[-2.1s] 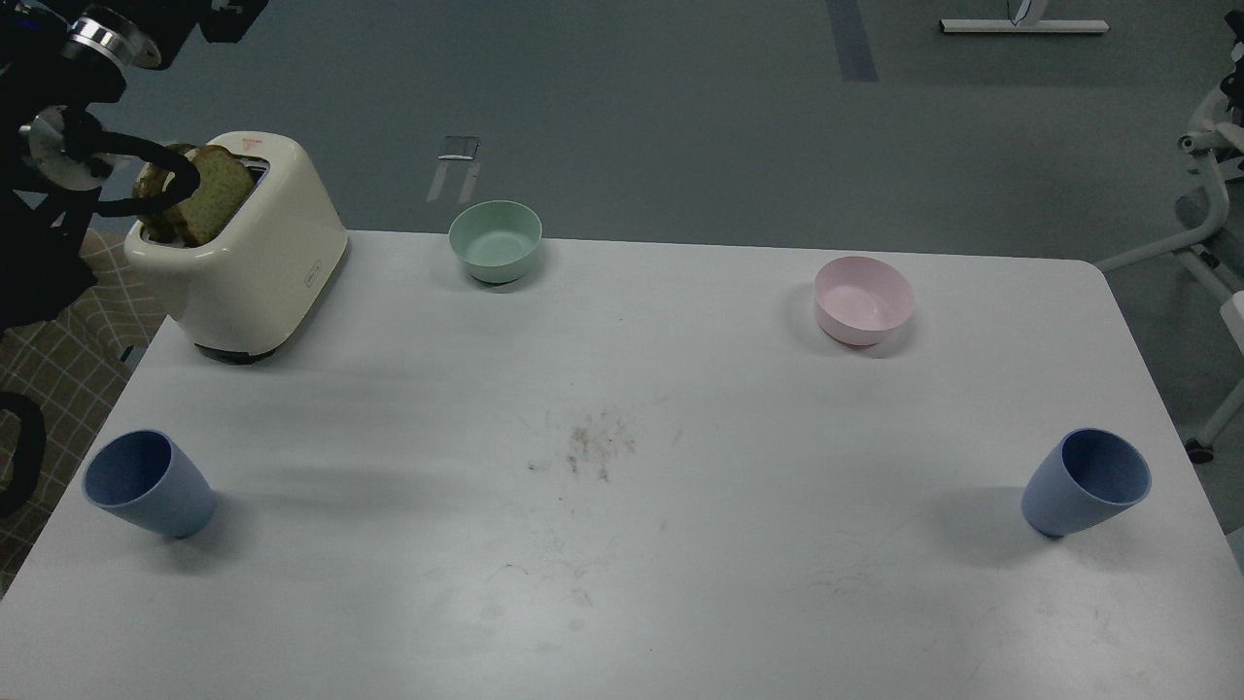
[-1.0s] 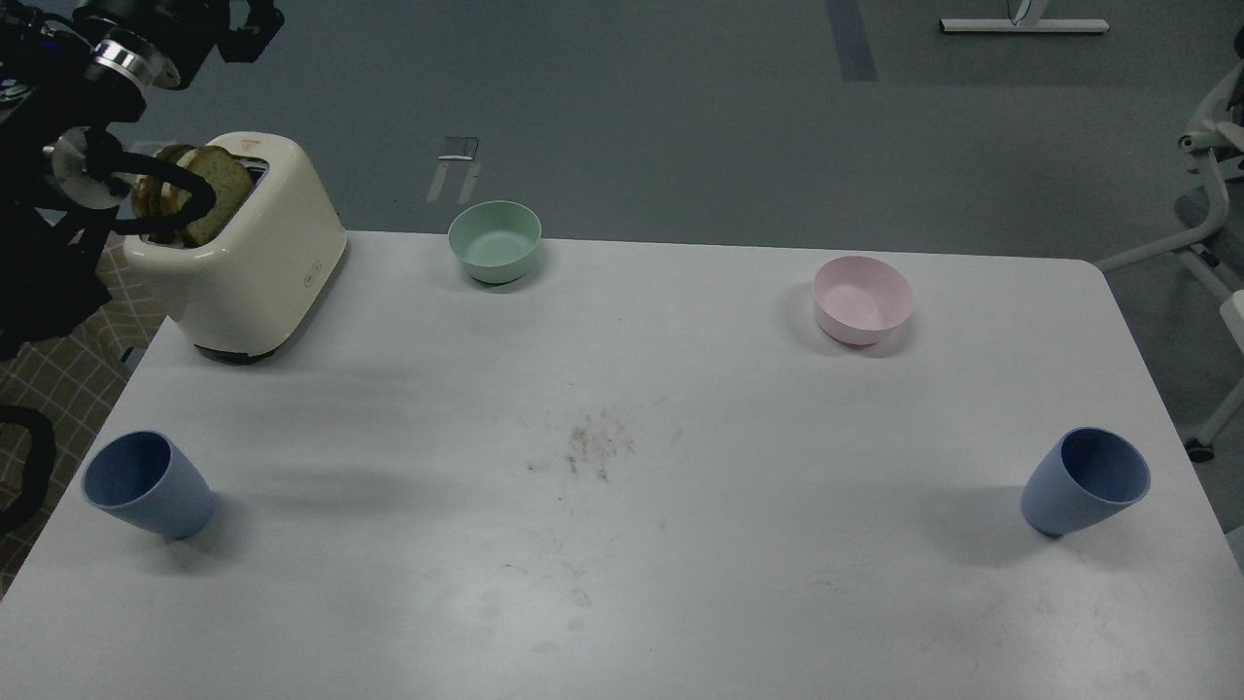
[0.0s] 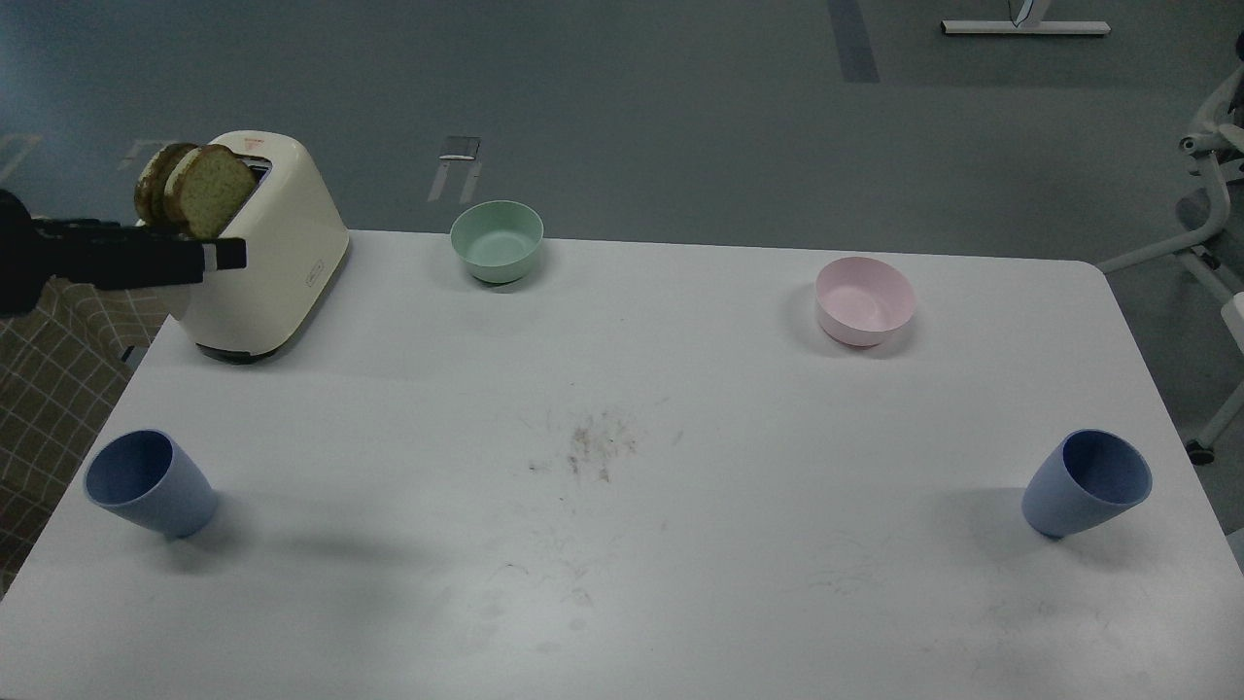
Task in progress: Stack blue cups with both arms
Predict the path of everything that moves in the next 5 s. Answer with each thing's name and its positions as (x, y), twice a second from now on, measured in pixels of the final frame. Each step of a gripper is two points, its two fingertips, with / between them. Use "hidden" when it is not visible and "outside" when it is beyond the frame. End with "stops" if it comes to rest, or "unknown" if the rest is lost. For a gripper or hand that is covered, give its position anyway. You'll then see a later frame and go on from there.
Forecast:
blue cup: (150, 484) (150, 484) (150, 484) (150, 484) (169, 467) (332, 354) (561, 354) (622, 383) (624, 408) (617, 413) (614, 414)
robot's left gripper: (249, 250)/(188, 240) (158, 436)/(93, 406) (139, 434)/(71, 412) (138, 467)/(102, 455) (141, 452)/(141, 452) (311, 312)/(311, 312) (565, 325)/(565, 325) (617, 357)/(617, 357) (621, 377)/(621, 377) (620, 395)/(604, 370) (648, 391)/(612, 347)
robot's right gripper: outside outside outside/(1165, 36) outside/(1172, 34) outside/(1174, 41) outside/(1242, 36) outside outside/(1242, 188) stops

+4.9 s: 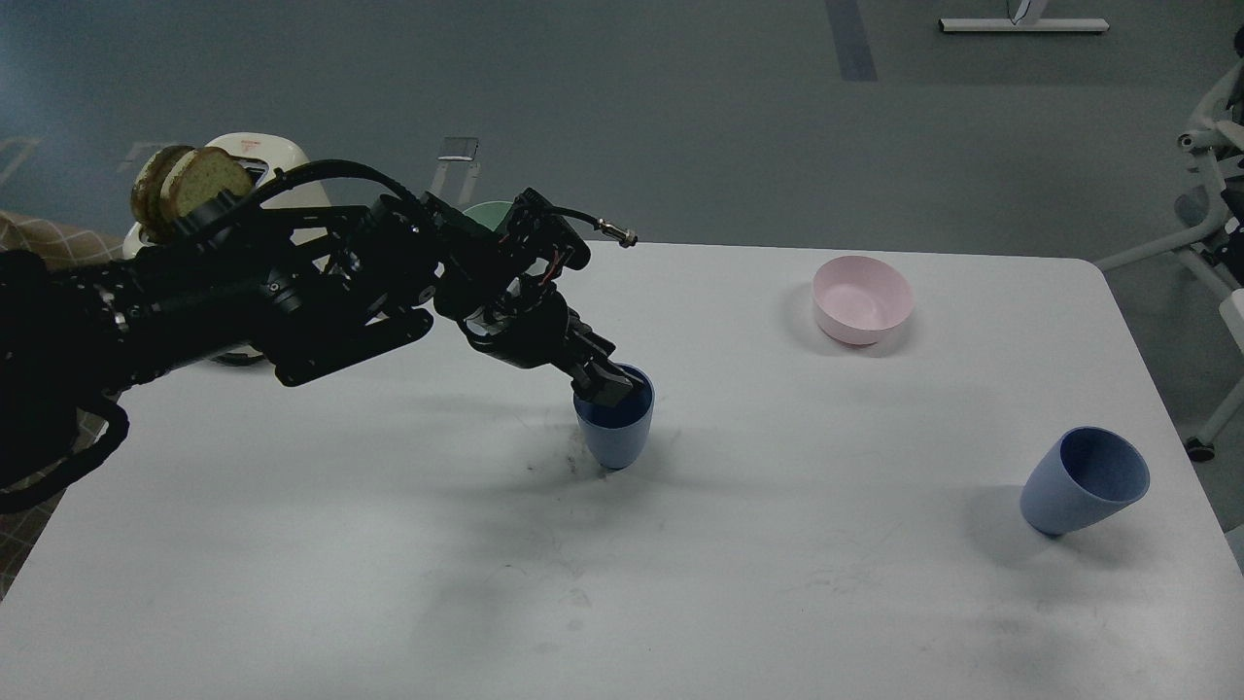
blue cup: (1085, 482) (1085, 482) (1085, 482) (1085, 482) (1085, 482) (1085, 482) (1085, 482) (1083, 482) (1083, 448) (1011, 349) (752, 266)
robot's left gripper: (640, 399)/(607, 355) (734, 135)/(680, 133) outside outside outside/(400, 7) outside/(401, 4) outside/(412, 10) outside/(416, 16) outside/(411, 17) outside outside
robot's right gripper: outside/(1241, 182) outside outside (1170, 133)/(1230, 172) (1132, 312)/(1219, 318) (1105, 408)/(1191, 408) (1085, 439)/(1169, 438) (1095, 449)/(1131, 449) (1111, 457)/(1111, 457) (1143, 272)/(1143, 272) (799, 165)/(799, 165)

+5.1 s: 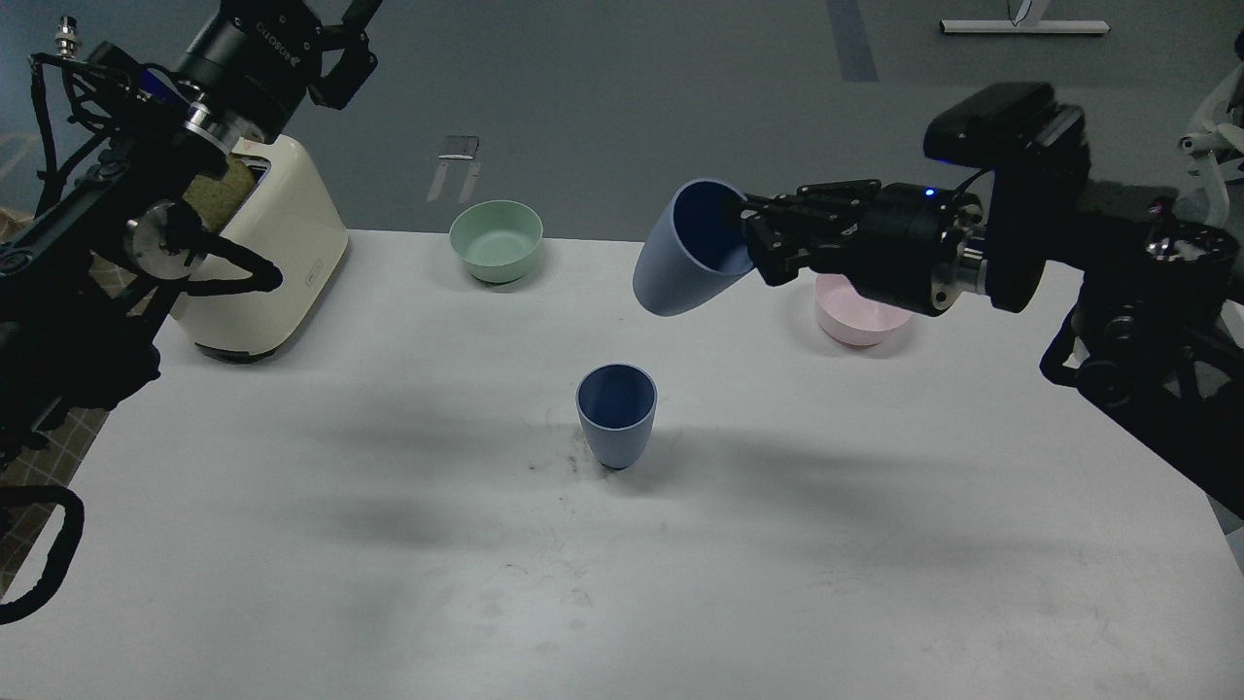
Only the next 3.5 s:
blue cup: (694, 247) (627, 316) (632, 338) (639, 352) (623, 367) (611, 379) (617, 384) (623, 388)
robot's right gripper: (741, 199)/(741, 199) (645, 279)/(645, 279) (652, 305)/(652, 305) (659, 317)/(660, 317) (647, 337)/(674, 319) (636, 317)/(697, 281) outside outside

